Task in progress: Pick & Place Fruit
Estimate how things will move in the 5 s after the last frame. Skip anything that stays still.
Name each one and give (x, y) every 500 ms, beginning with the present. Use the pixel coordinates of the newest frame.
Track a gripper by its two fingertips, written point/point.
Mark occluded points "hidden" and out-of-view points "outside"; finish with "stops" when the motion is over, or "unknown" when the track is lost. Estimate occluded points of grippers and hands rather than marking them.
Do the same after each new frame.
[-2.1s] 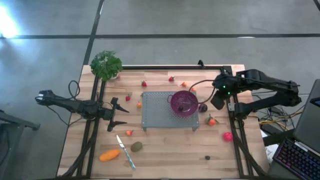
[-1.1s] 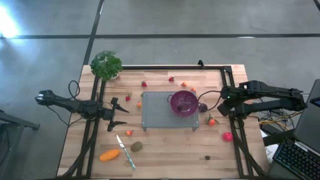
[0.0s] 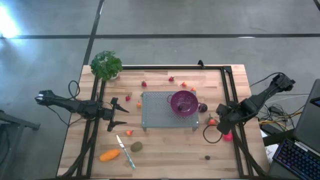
peach with green leaves: (211, 122) (211, 122) hidden hidden hidden hidden hidden hidden hidden (210, 133) (206, 136)
robot's right gripper: (220, 120)/(220, 120) (215, 123)/(215, 123) (211, 128)/(213, 123) (209, 126)/(213, 118) (210, 127)/(213, 119) (208, 131)/(211, 124) (209, 131)/(211, 126) (210, 133)/(212, 129) (211, 133)/(213, 129) (210, 137)/(211, 133) (205, 143)/(204, 139)

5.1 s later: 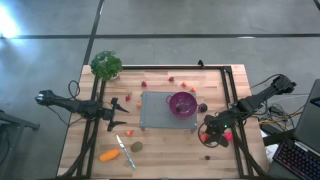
peach with green leaves: (205, 137) (193, 118) (184, 104) (183, 99) (181, 100) (180, 102) stops
robot's right gripper: (204, 143)/(203, 138) (192, 122)/(191, 116) (184, 107)/(185, 102) (183, 101)/(184, 96) (182, 103)/(183, 98) (182, 105)/(183, 100) (183, 106)/(184, 99) (185, 105)/(186, 99) (195, 100)/(195, 95) (203, 80)/(204, 78) (203, 71)/(205, 70)

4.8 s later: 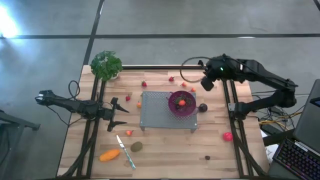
robot's right gripper: (204, 72)/(205, 71) (202, 71)/(204, 70) (200, 77)/(203, 75) (198, 81)/(202, 79) (194, 86)/(199, 84) (192, 89)/(197, 87) (190, 90)/(195, 87) (191, 91)/(197, 88) (192, 90)/(196, 88) stops

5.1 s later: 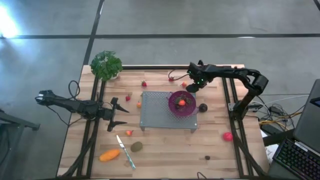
small red-orange fruit: hidden hidden hidden (195, 84) (189, 96) (185, 100) (183, 103) (182, 107) (182, 109) stops
robot's right gripper: (194, 90)/(197, 88) (194, 83)/(197, 81) (196, 79)/(198, 77) (194, 85)/(196, 82) (187, 98)/(188, 94) (183, 102)/(184, 98) (184, 103)/(185, 99) (184, 104)/(186, 98) (180, 102)/(181, 96) (184, 121)/(184, 119) (199, 147)/(198, 144)

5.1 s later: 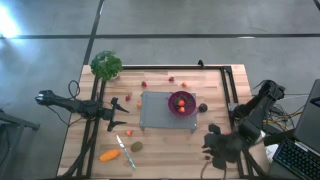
blackberry: (207, 158) (207, 158) (207, 158) (207, 158) (207, 158) (207, 158) (207, 158) (207, 158) (207, 157) (203, 154) (198, 138)
robot's right gripper: (203, 152)/(203, 148) (209, 156)/(210, 151) (208, 159)/(209, 153) (210, 159)/(210, 152) (206, 162)/(206, 155) (206, 161)/(206, 154) (206, 159)/(207, 154) (206, 158)/(207, 155) (206, 158)/(206, 155) (202, 156)/(202, 153) (194, 153)/(194, 150)

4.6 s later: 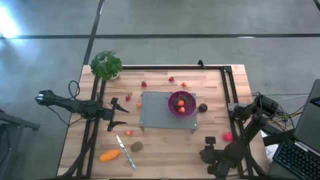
blackberry: (202, 154) (197, 135) (193, 116) (189, 96) (186, 99) (184, 102) (183, 104) stops
robot's right gripper: (200, 155)/(200, 152) (193, 150)/(192, 146) (188, 123)/(188, 119) (186, 101)/(186, 97) (184, 102)/(185, 99) (185, 104)/(186, 99) (183, 100)/(184, 93) (194, 88)/(195, 86) (208, 89)/(208, 89) (210, 84)/(210, 84) (196, 68)/(196, 67)

